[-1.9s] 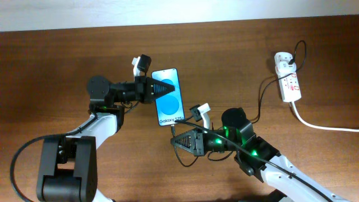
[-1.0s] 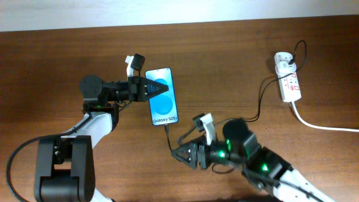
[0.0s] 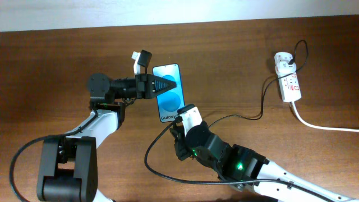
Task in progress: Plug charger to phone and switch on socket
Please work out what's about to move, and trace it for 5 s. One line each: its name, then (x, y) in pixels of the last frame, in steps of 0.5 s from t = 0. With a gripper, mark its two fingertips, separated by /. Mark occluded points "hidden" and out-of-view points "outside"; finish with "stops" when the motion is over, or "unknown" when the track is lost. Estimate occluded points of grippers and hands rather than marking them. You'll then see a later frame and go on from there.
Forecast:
blue-screen Galaxy smartphone: (169, 93) (176, 90) (194, 95) (188, 99) (184, 101) (182, 104) stops
black charging cable: (244, 113) (249, 111) (254, 113) (253, 114) stops
robot's left gripper: (177, 86)/(177, 86) (183, 84)/(183, 84) (201, 81)/(201, 81) (194, 91)/(194, 91) (188, 97)/(188, 96) (184, 98)/(187, 96) (177, 97)/(192, 90) (162, 100)/(182, 91) (115, 69)/(138, 58) (63, 23)/(93, 6) (29, 14)/(74, 6)
robot's right gripper: (172, 127)/(173, 127) (166, 135)/(192, 121) (217, 148)/(244, 134) (219, 150)/(246, 137) (212, 145)/(242, 133) (206, 146)/(234, 136) (198, 145)/(226, 136) (192, 141)/(220, 132) (225, 123)/(225, 123) (283, 124)/(283, 124) (318, 84)/(318, 84)

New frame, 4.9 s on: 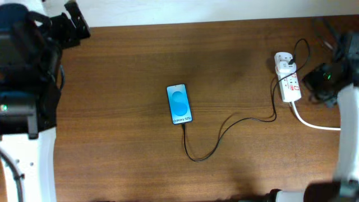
robot's left gripper: (31, 14)/(74, 3) (29, 13)/(75, 9) (32, 18)/(78, 15) (32, 19)/(78, 15) (32, 19)/(78, 15) (32, 19)/(78, 15) (33, 21)/(79, 17) (25, 7)/(73, 3) outside/(27, 86) outside/(47, 168) outside/(82, 197)
robot's right gripper: (314, 89)/(314, 89) (318, 79)/(318, 79) (299, 75)/(299, 75) (292, 72)/(292, 73) (295, 72)/(295, 72) (292, 75)/(292, 75) (319, 69)/(319, 69) outside outside outside outside

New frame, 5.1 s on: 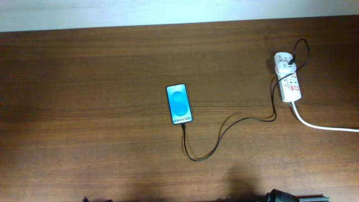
robot's left gripper: outside/(82, 199) outside/(61, 174) (40, 160)/(84, 153) outside/(122, 194) outside/(122, 195) outside/(122, 195) outside/(122, 195) outside/(122, 195) outside/(122, 195) outside/(126, 200) (99, 130)/(131, 138)
robot's right gripper: outside outside outside outside (281, 115)/(298, 121) (275, 112)/(295, 120) (276, 110)/(298, 115) (265, 117)/(292, 122) stops

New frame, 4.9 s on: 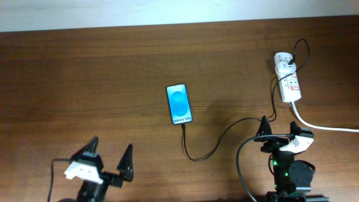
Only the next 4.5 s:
robot's left gripper: (98, 141)/(130, 147) (99, 124)/(130, 128) (100, 126)/(131, 131) (98, 127)/(129, 130) (92, 128)/(123, 129) stops

